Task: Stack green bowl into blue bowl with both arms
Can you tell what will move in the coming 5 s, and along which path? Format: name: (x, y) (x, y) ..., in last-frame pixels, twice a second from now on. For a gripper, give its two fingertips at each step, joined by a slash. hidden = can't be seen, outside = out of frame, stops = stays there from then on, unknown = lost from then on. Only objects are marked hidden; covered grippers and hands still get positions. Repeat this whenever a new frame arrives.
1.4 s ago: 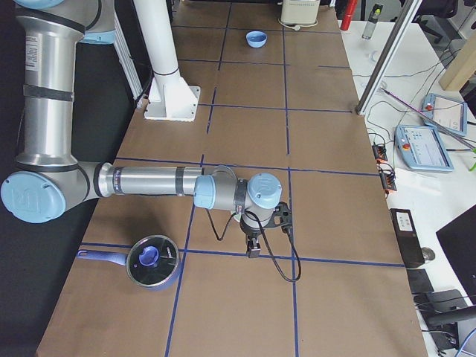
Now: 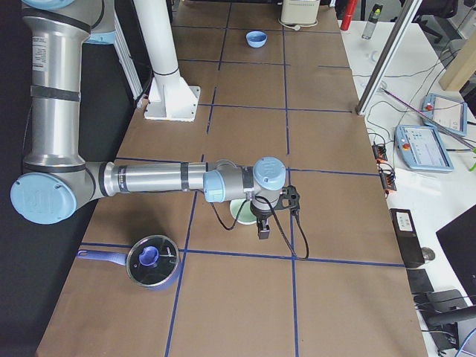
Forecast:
blue bowl: (256, 39) (256, 39) (256, 39) (256, 39) (257, 58) (258, 77) (259, 96) (259, 100) stops
left gripper: (263, 239)/(264, 236) (263, 239)/(263, 236) (262, 239)/(262, 235) (261, 239)/(261, 235) (261, 239)/(261, 235) (261, 239)/(261, 235) (261, 239)/(261, 235) (261, 238)/(261, 234) (261, 237)/(261, 234) (254, 235)/(254, 231) (248, 234)/(248, 229)
right gripper: outside outside outside (255, 36)/(255, 33) (256, 53)/(255, 50) (256, 71)/(256, 68) (257, 89)/(256, 86) (261, 82)/(261, 79) (266, 73)/(267, 70) outside outside

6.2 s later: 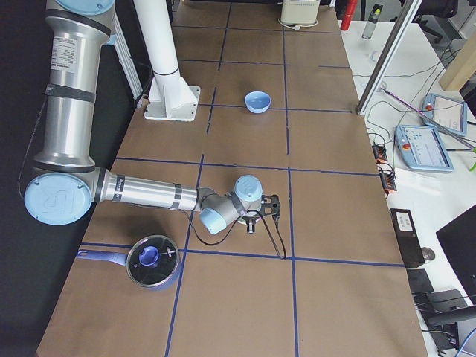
green bowl: (246, 210) (250, 193) (261, 147) (272, 97) (268, 96) (262, 98) (258, 99) stops
left gripper: (251, 233)/(251, 227) (252, 215)/(252, 211) (258, 162)/(259, 159) (265, 106)/(267, 104) (261, 104)/(263, 102) (256, 105)/(258, 103) (255, 114)/(258, 111) (273, 152)/(279, 149) (291, 189)/(299, 187) (280, 230)/(287, 227) (256, 271)/(260, 269)

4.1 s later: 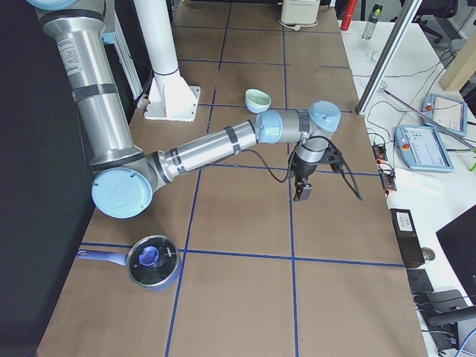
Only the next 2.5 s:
left gripper: (297, 201)/(305, 199) (273, 242)/(279, 240) (251, 281)/(254, 278) (251, 278)/(254, 276) (254, 276)/(256, 274) (257, 274)/(258, 271)

